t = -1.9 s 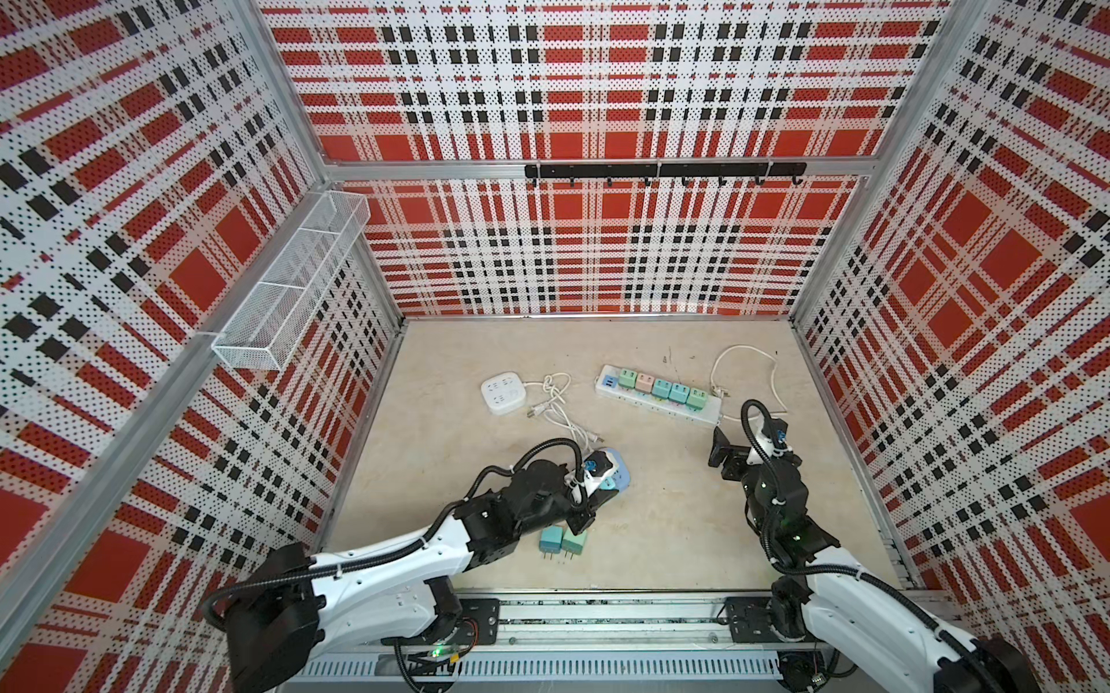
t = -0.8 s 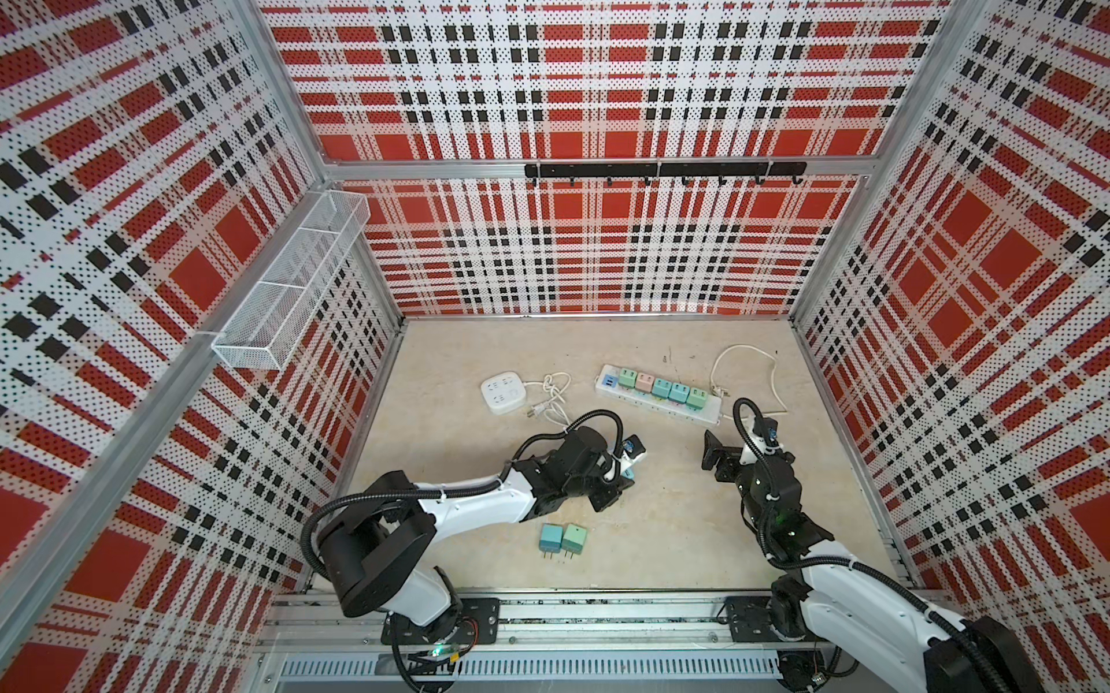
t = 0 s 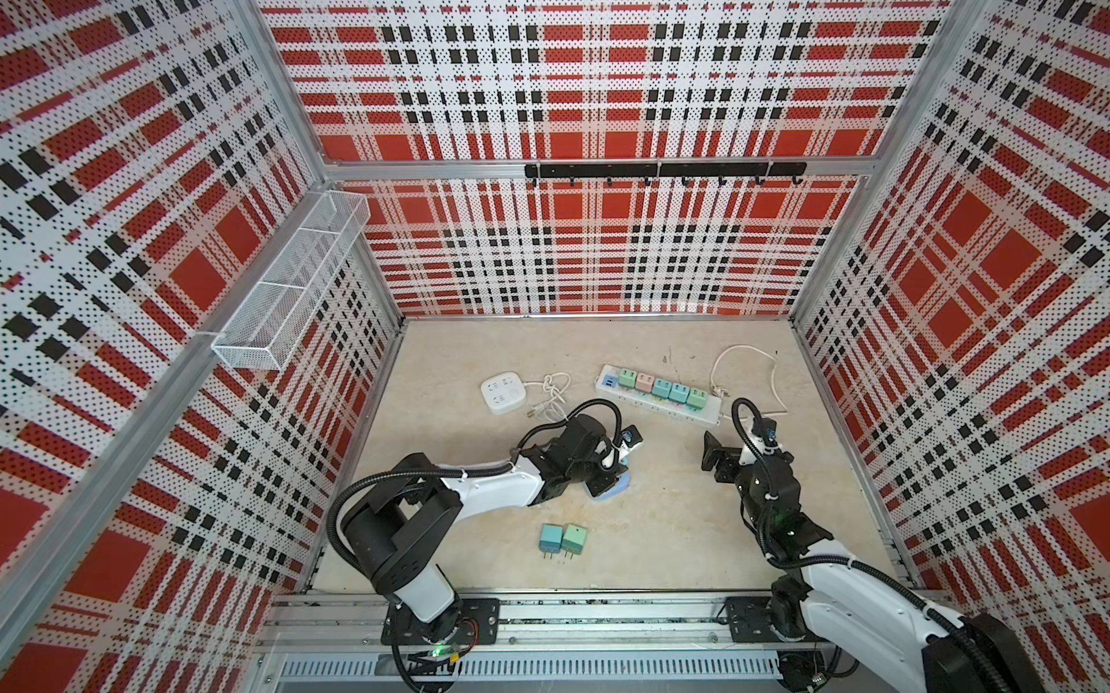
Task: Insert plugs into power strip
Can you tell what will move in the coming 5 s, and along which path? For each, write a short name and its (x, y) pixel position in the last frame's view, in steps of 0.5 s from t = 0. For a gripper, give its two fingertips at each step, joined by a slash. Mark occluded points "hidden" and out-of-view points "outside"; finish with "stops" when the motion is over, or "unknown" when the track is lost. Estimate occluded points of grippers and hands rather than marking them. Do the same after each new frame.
robot's left gripper: (619, 458)/(625, 469) (620, 458)/(626, 469) (627, 455)/(633, 466) (630, 454)/(637, 464) (631, 455)/(639, 465) (621, 450)/(649, 485) (554, 441)/(593, 468) (485, 454)/(531, 458) (481, 460)/(528, 460) stops
robot's right gripper: (707, 433)/(750, 436) (707, 433)/(750, 437) (707, 433)/(750, 437) (707, 433)/(749, 436) (707, 433)/(749, 436) (706, 432)/(749, 435) (699, 435)/(741, 435) (645, 473)/(674, 454) (600, 535)/(623, 499) (561, 556)/(581, 517) (565, 548)/(589, 512)

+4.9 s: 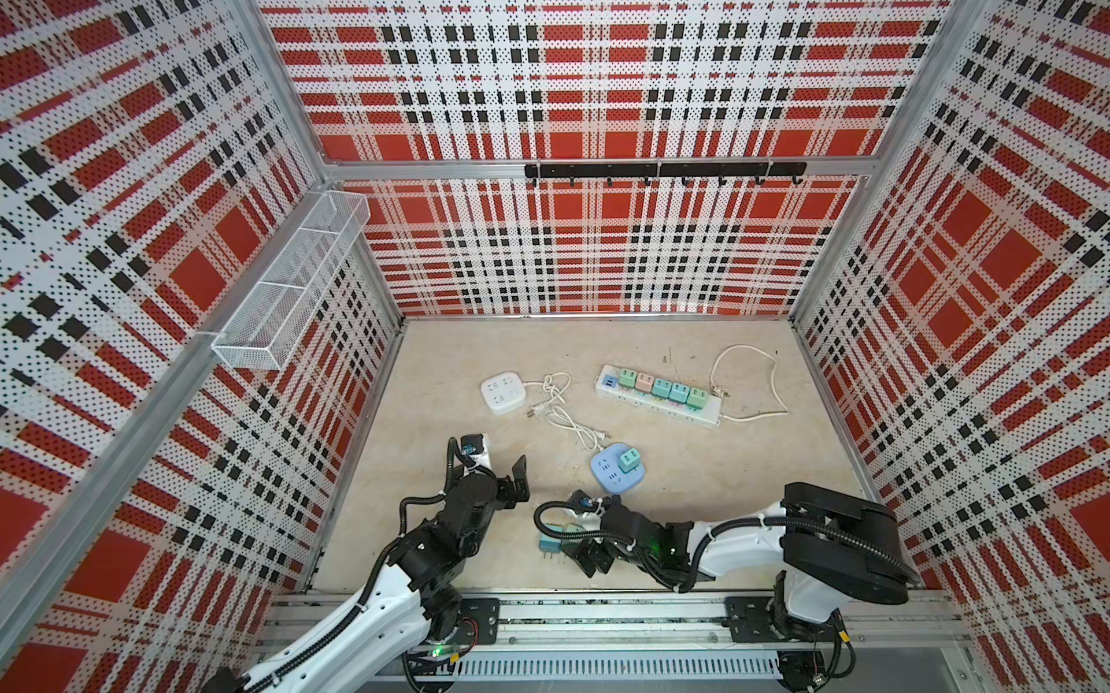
green plug: (574, 541) (574, 541) (574, 539) (575, 536) (578, 533) (578, 535) (578, 533) (588, 527) (610, 492) (626, 482) (633, 485)
robot's left gripper: (478, 461)/(523, 458) (477, 461)/(523, 458) (476, 460)/(522, 457) (475, 461)/(521, 458) (475, 461)/(520, 458) (474, 461)/(520, 457) (475, 461)/(521, 458) (473, 461)/(519, 458) (476, 458)/(519, 455) (546, 469)/(577, 485) (594, 493)/(622, 519)
robot's right gripper: (562, 548)/(584, 512) (584, 540)/(611, 505) (575, 545)/(603, 510) (563, 550)/(592, 517) (590, 550)/(620, 519) (581, 563)/(608, 526) (571, 545)/(590, 520) (581, 543)/(593, 526) (600, 499)/(614, 483) (622, 488)/(636, 471) (621, 495)/(634, 476)

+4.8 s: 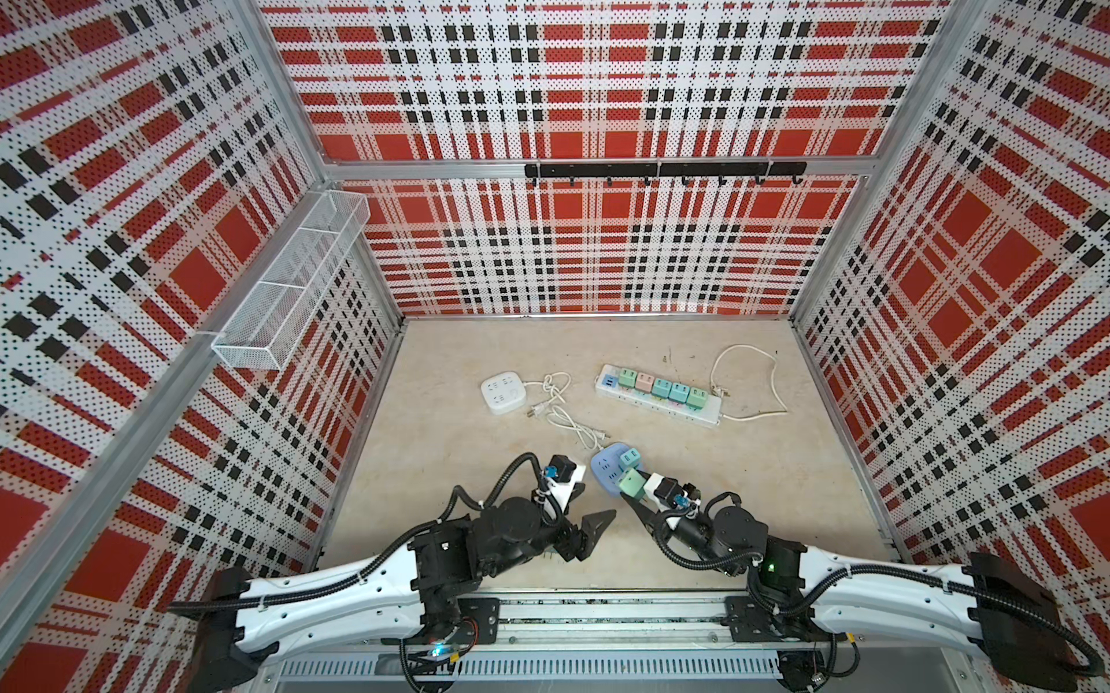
robot's left gripper: (584, 487)/(614, 513) (603, 494)/(628, 518) (604, 488)/(629, 509) (622, 480)/(642, 495) (626, 479)/(637, 486) (585, 453)/(596, 458) (595, 466)/(606, 473) (608, 454)/(618, 461) stops
robot's right gripper: (622, 493)/(635, 474) (620, 498)/(633, 478) (617, 503)/(628, 481) (611, 512)/(620, 489) (611, 508)/(622, 484) (617, 521)/(644, 472) (693, 441)/(737, 435) (697, 445)/(742, 445) (693, 438)/(736, 437) stops

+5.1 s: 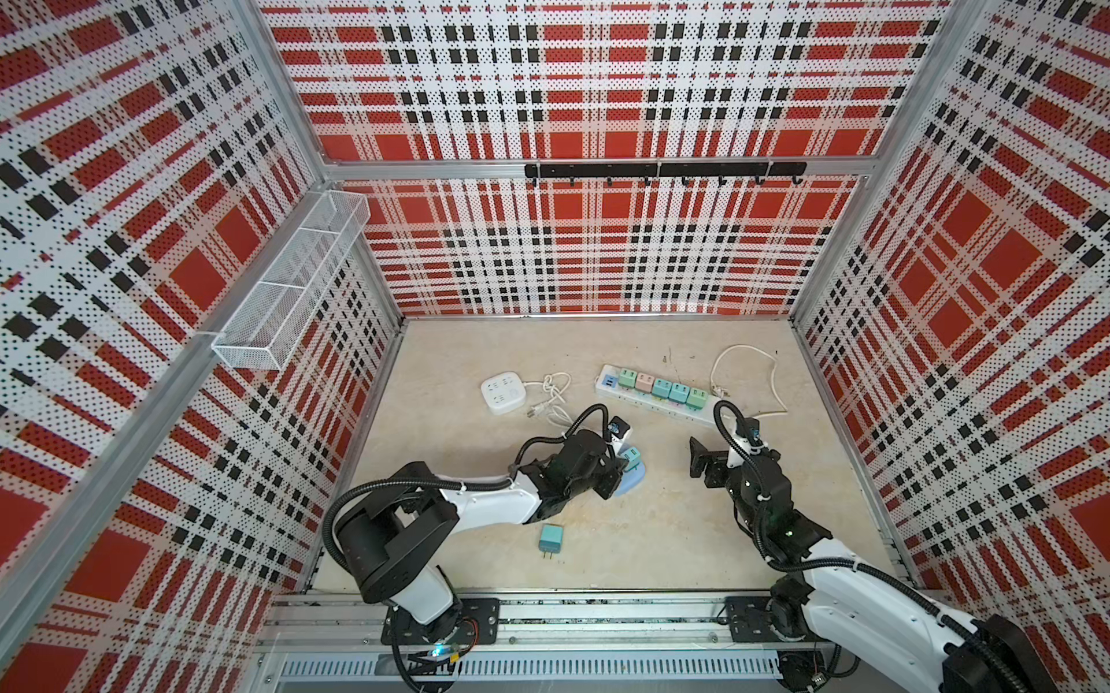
robot's left gripper: (617, 455)/(626, 463) (616, 456)/(625, 464) (619, 455)/(629, 463) (622, 455)/(631, 464) (622, 458)/(631, 467) (624, 460)/(632, 468) (603, 462)/(632, 489) (543, 398)/(584, 410) (512, 370)/(548, 363) (503, 353)/(540, 348) (490, 376)/(526, 367)

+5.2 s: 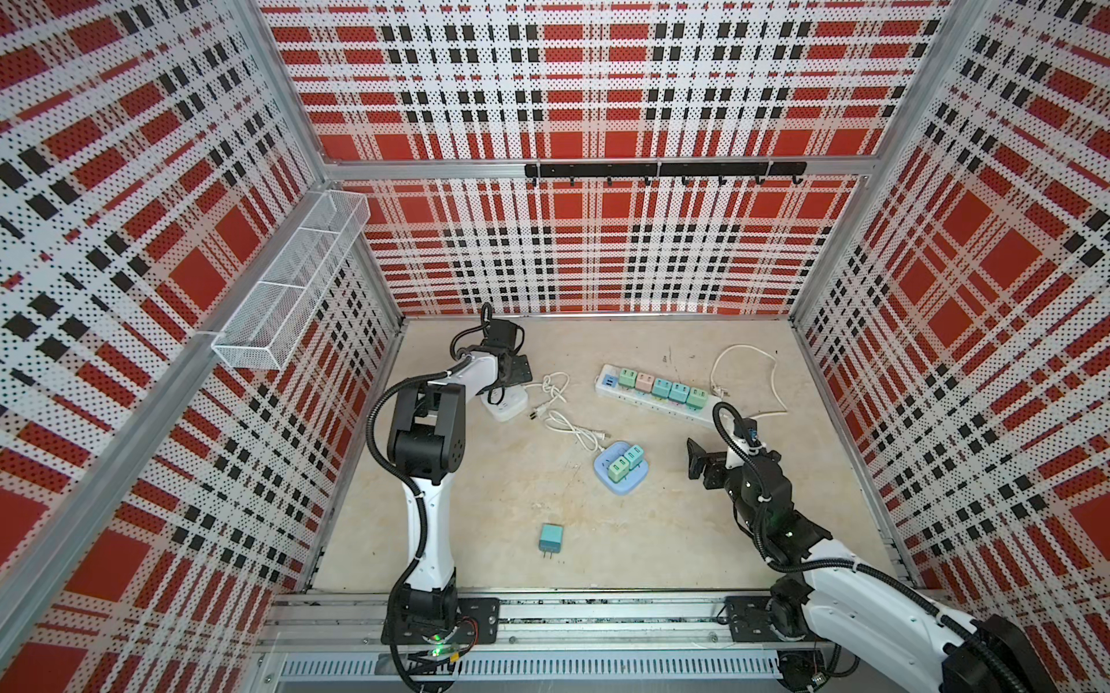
white square power strip: (505, 400) (512, 426) (525, 455) (529, 471) stops
robot's left gripper: (486, 384)/(522, 374) (482, 417)/(519, 403) (496, 448)/(535, 432) (505, 469)/(547, 453) (496, 451)/(539, 432) (444, 475)/(488, 455) (430, 487)/(474, 464) stops
robot's right gripper: (689, 440)/(733, 438) (691, 441)/(734, 438) (691, 440)/(734, 437) (692, 441)/(735, 438) (665, 456)/(698, 446) (578, 519)/(612, 495) (536, 541)/(572, 514) (526, 543)/(563, 514) (550, 544)/(584, 520) (547, 546)/(574, 526) (545, 540)/(560, 529)

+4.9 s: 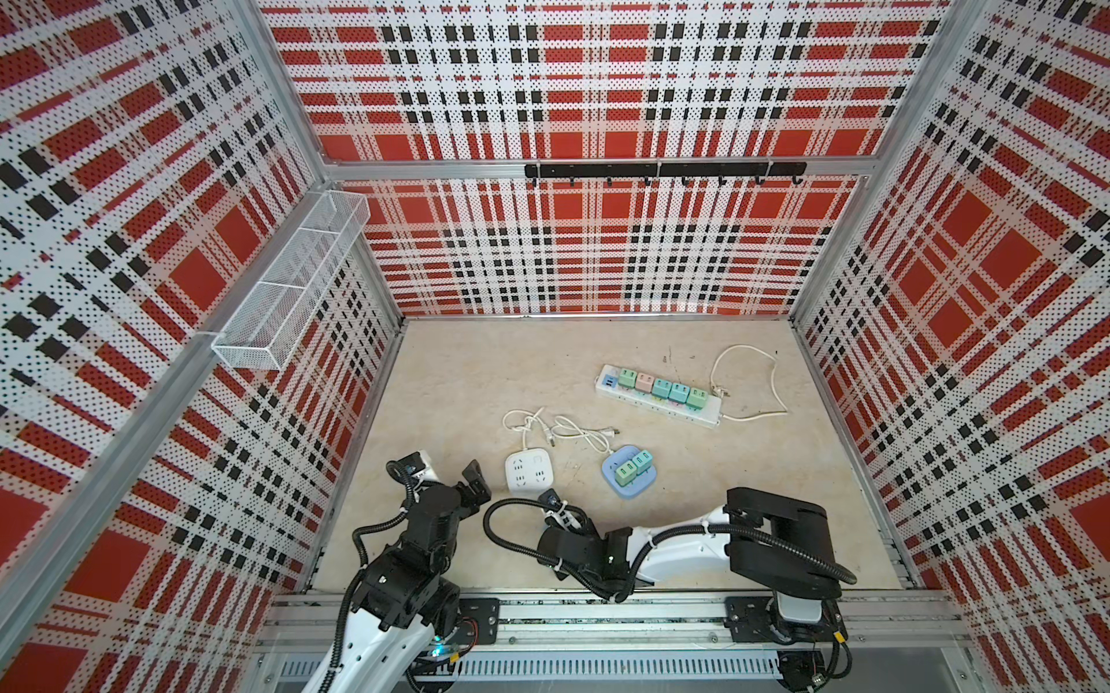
teal plug: hidden hidden hidden (615, 502) (611, 507) (605, 509) (603, 507) (593, 491) (557, 455) (536, 454) (529, 463)
robot's left gripper: (433, 485)/(476, 464) (475, 471)/(512, 465) (536, 479)/(561, 494) (583, 499)/(608, 524) (586, 489)/(612, 512) (596, 493)/(616, 512) (602, 495)/(617, 509) (605, 487)/(615, 496) (557, 440)/(569, 445) (542, 453)/(551, 465) (539, 460)/(545, 473)
robot's right gripper: (545, 541)/(562, 528) (566, 532)/(581, 519) (607, 505)/(622, 489) (605, 514)/(618, 493) (599, 524)/(610, 502) (594, 526)/(604, 503) (590, 523)/(601, 500) (591, 521)/(608, 490) (615, 510)/(652, 467) (714, 444)/(761, 439) (697, 450)/(741, 447)

